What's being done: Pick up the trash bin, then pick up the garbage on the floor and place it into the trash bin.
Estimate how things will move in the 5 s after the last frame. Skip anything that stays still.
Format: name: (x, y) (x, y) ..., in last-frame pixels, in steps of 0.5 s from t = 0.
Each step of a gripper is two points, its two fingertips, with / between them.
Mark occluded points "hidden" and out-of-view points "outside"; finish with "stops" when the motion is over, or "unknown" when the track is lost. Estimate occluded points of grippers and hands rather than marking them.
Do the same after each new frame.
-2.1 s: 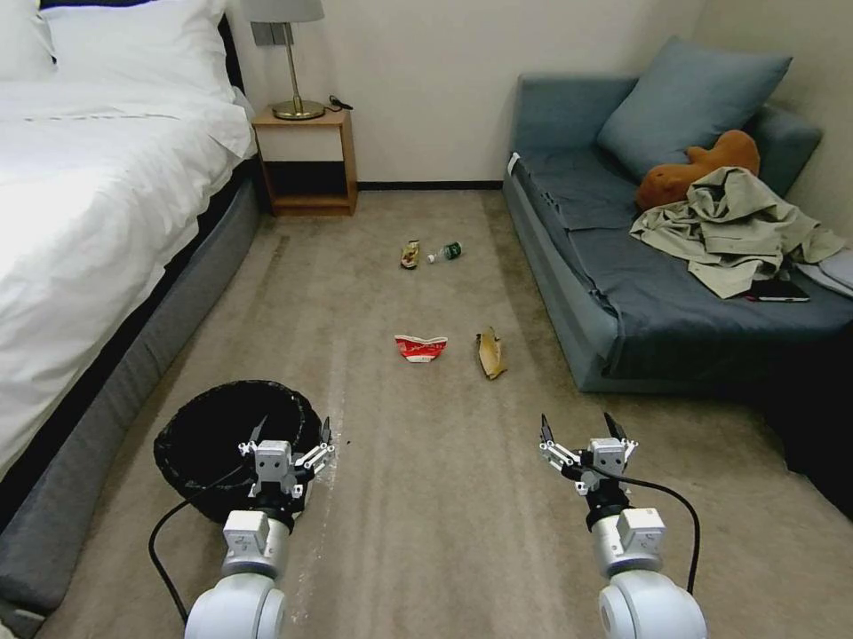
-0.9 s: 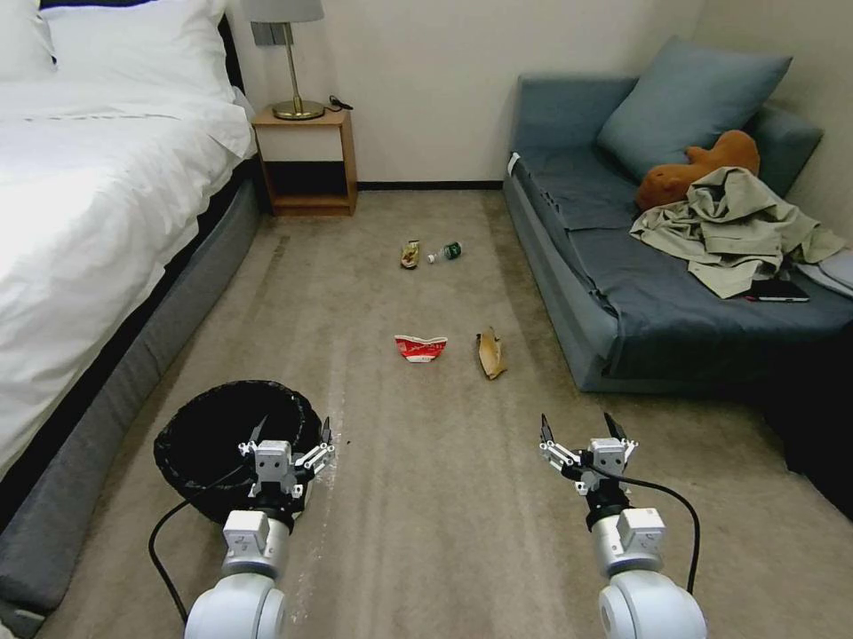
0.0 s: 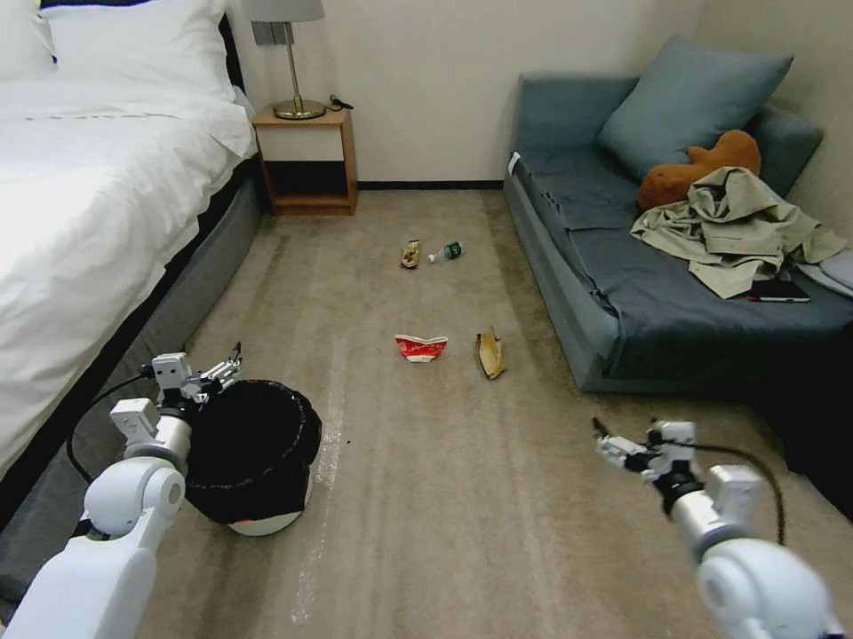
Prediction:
trash bin with black liner: (240, 457) (240, 457) (240, 457) (240, 457) (240, 457) (248, 457) (257, 442) (241, 415) (223, 405) (225, 408) (228, 411)
robot's left gripper: (185, 353)/(240, 348) (151, 359)/(212, 354) (147, 391)/(206, 387) (154, 422)/(211, 419) (171, 434)/(219, 432) (190, 431)/(210, 431) (200, 414)/(203, 413) (180, 385)/(183, 385) (159, 373)/(162, 373) (160, 379)/(164, 379) (164, 382)/(167, 382)
robot's right gripper: (649, 428)/(590, 426) (685, 413)/(623, 415) (680, 425)/(621, 424) (670, 434)/(611, 431) (656, 446)/(599, 442) (647, 452)/(591, 447) (638, 459)/(583, 451) (628, 451)/(575, 441) (615, 445)/(563, 437) (616, 446)/(564, 439) (613, 452)/(562, 445)

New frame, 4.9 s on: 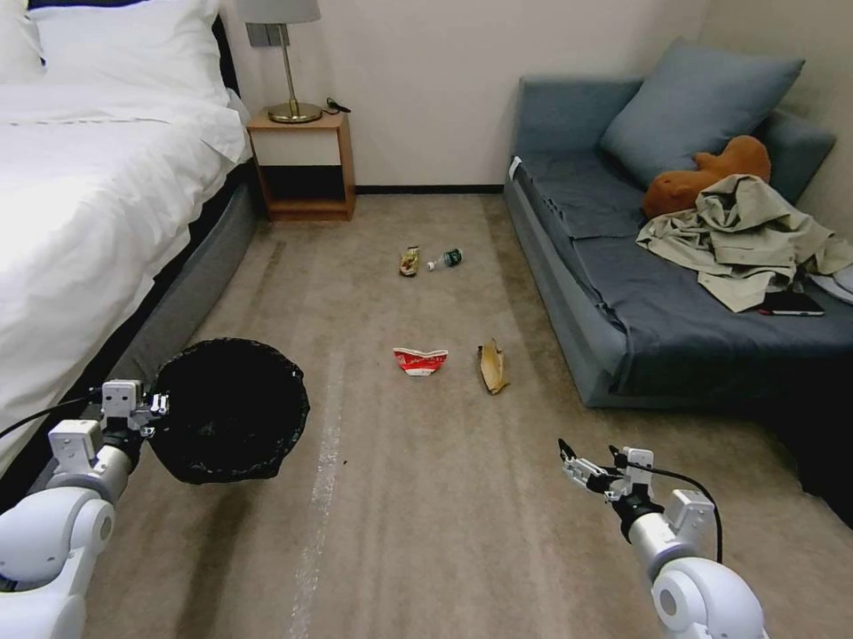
trash bin with black liner: (228, 410) (231, 415) (233, 419) (233, 420) (231, 420) (230, 416) (225, 414) (223, 426) (232, 438) (239, 459) (233, 463)
crumpled brown paper bag: (493, 366) (496, 378) (500, 396) (504, 419) (508, 443) (514, 472) (521, 502) (523, 525) (525, 535) stops
red and white paper container: (420, 361) (421, 373) (422, 391) (422, 412) (421, 435) (423, 464) (422, 493) (422, 515) (422, 523) stops
clear plastic bottle with green label: (446, 260) (448, 266) (450, 275) (450, 286) (450, 297) (453, 311) (454, 325) (455, 334) stops
robot's left gripper: (164, 382)/(167, 382) (168, 386)/(171, 386) (170, 390)/(174, 391) (173, 390)/(176, 390) (170, 389)/(173, 390) (171, 387)/(174, 388) (164, 386)/(167, 386) (164, 400)/(167, 400) (171, 409)/(174, 409) (176, 433)/(179, 433) (171, 438)/(174, 438)
robot's right gripper: (613, 451)/(562, 444) (608, 455)/(557, 448) (602, 463)/(551, 456) (596, 463)/(547, 457) (591, 466)/(542, 459) (590, 469)/(541, 463) (580, 474)/(532, 469) (563, 486)/(517, 484) (567, 493)/(523, 500) (532, 503)/(492, 514) (540, 505)/(500, 516)

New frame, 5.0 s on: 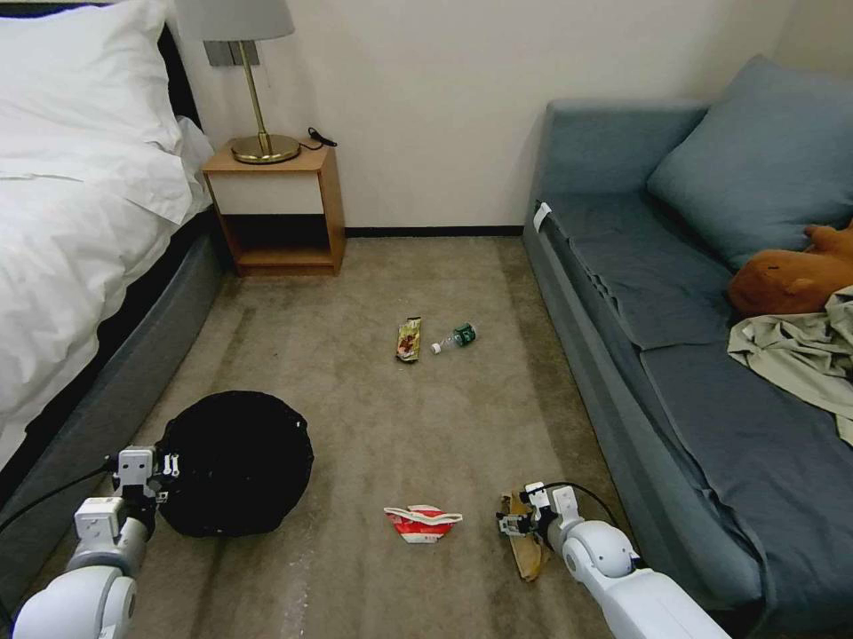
trash bin with black liner: (233, 463) (232, 462) (233, 462) (234, 463) (238, 463) (248, 459) (257, 451) (264, 448) (273, 449) (269, 450) (260, 450)
crumpled brown paper bag: (525, 535) (526, 533) (528, 498) (530, 456) (506, 391) (404, 345) (305, 383) (291, 430) (283, 438) (264, 458) (248, 476)
robot's left gripper: (171, 438)/(174, 438) (169, 438)/(172, 438) (168, 438)/(172, 438) (168, 436)/(172, 436) (173, 436)/(176, 436) (184, 434)/(188, 434) (189, 425)/(193, 425) (200, 426)/(203, 425) (213, 427)/(216, 427) (210, 428)/(213, 427) (187, 424)/(190, 424)
robot's right gripper: (540, 505)/(500, 516) (534, 509)/(505, 517) (520, 507)/(514, 509) (525, 475)/(525, 475) (507, 351)/(506, 351) (381, 319)/(380, 319) (289, 379)/(289, 379) (283, 415)/(283, 415) (275, 407)/(265, 412) (301, 401)/(264, 422) (350, 401)/(308, 428)

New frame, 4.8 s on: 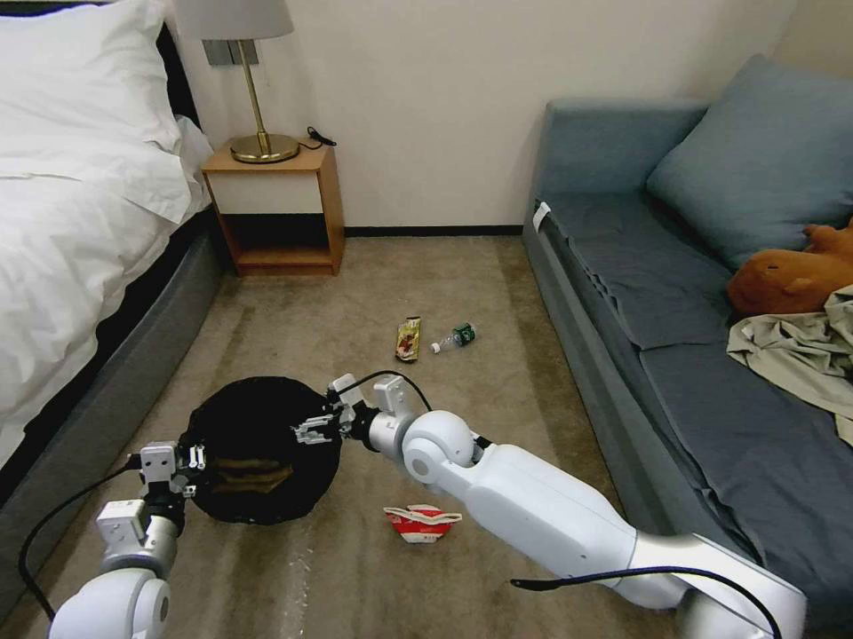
trash bin with black liner: (261, 450) (259, 449) (256, 448) (255, 447) (257, 450) (259, 452) (261, 454) (266, 449) (272, 442) stops
crumpled brown paper bag: (248, 477) (247, 475) (246, 474) (245, 473) (247, 473) (248, 475) (250, 476) (257, 471) (265, 466) (272, 466) (265, 472)
red and white paper container: (422, 523) (422, 523) (422, 523) (422, 523) (421, 516) (424, 504) (442, 457) (390, 372) (324, 355) (288, 436) (285, 479)
robot's left gripper: (197, 428)/(200, 428) (182, 426)/(185, 425) (185, 426)/(188, 426) (189, 428)/(192, 428) (189, 428)/(192, 428) (194, 432)/(197, 431) (196, 433)/(199, 433) (197, 433)/(200, 432) (212, 422)/(215, 422) (216, 422)/(218, 421) (212, 428)/(215, 427)
robot's right gripper: (331, 398)/(287, 422) (405, 433)/(370, 465) (425, 486)/(393, 522) (432, 500)/(403, 535) (430, 512)/(416, 531) (431, 500)/(431, 500) (446, 466)/(446, 466) (427, 335)/(427, 335) (322, 355)/(321, 355) (306, 426)/(302, 428) (316, 412)/(281, 431)

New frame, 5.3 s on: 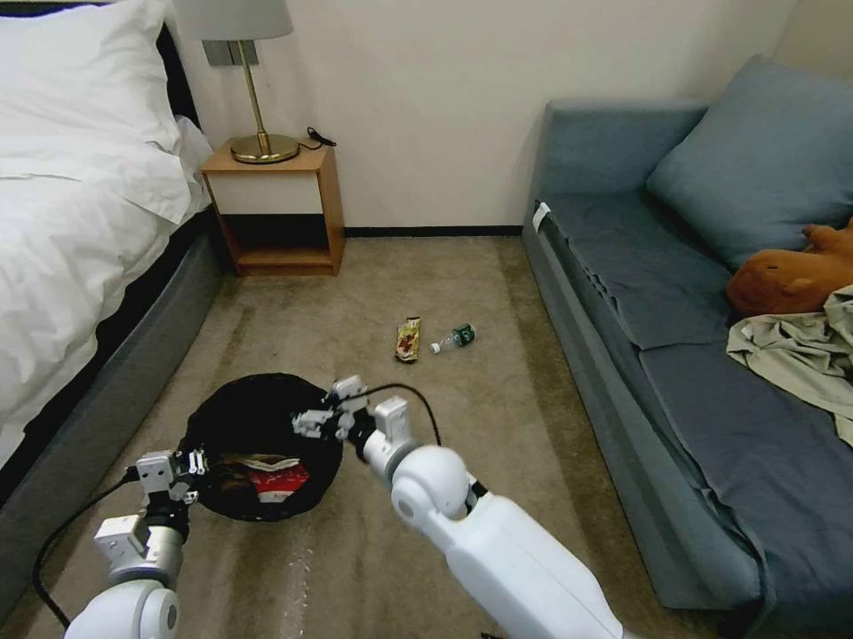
trash bin with black liner: (263, 446) (251, 438) (234, 428) (224, 429) (223, 430) (225, 433) stops
crumpled brown paper bag: (253, 474) (241, 466) (222, 457) (212, 457) stops
red and white paper container: (275, 479) (263, 470) (247, 461) (239, 461) (238, 461) (240, 464) stops
clear plastic bottle with green label: (456, 338) (456, 338) (456, 338) (456, 338) (456, 338) (455, 343) (454, 356) (455, 374) (458, 394) (461, 418) (461, 445)
robot's left gripper: (195, 431)/(198, 431) (185, 425)/(188, 424) (162, 416)/(165, 415) (155, 416)/(158, 415) (155, 419)/(158, 418) stops
robot's right gripper: (342, 379)/(292, 400) (408, 342)/(362, 352) (454, 366)/(411, 373) (462, 402)/(420, 407) (465, 407)/(424, 412) (466, 410)/(425, 415) (467, 413)/(426, 417) stops

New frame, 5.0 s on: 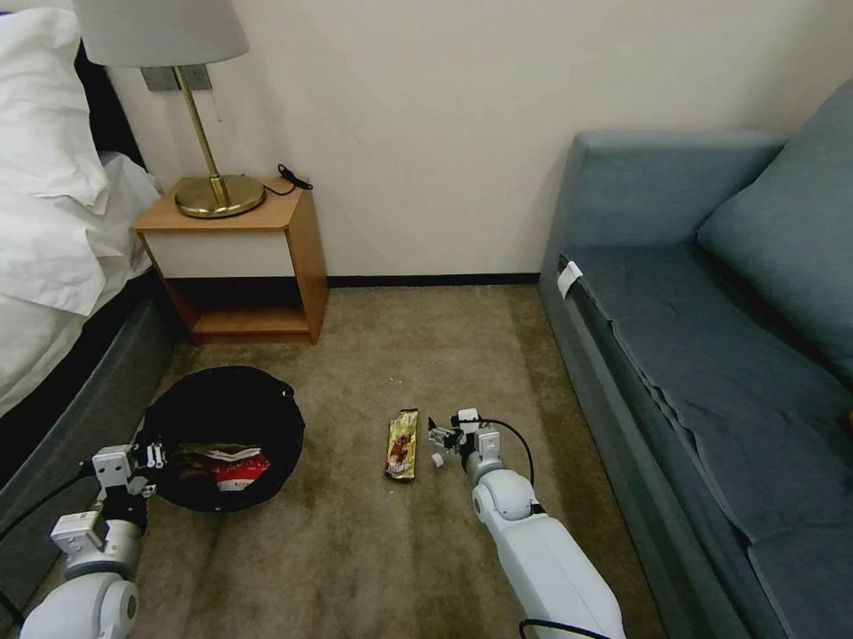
clear plastic bottle with green label: (461, 445) (464, 471) (465, 497) (465, 497) (465, 497) (465, 497) (465, 497) (465, 493) (464, 487) (398, 437) (331, 386)
robot's right gripper: (472, 415)/(431, 421) (470, 423)/(429, 426) (476, 427)/(435, 437) (450, 416)/(414, 440) (480, 421)/(458, 458) (482, 449)/(466, 490) (485, 466)/(476, 511) (483, 467)/(475, 508) (472, 477)/(469, 495) (444, 452)/(441, 460) (396, 376)/(391, 383)

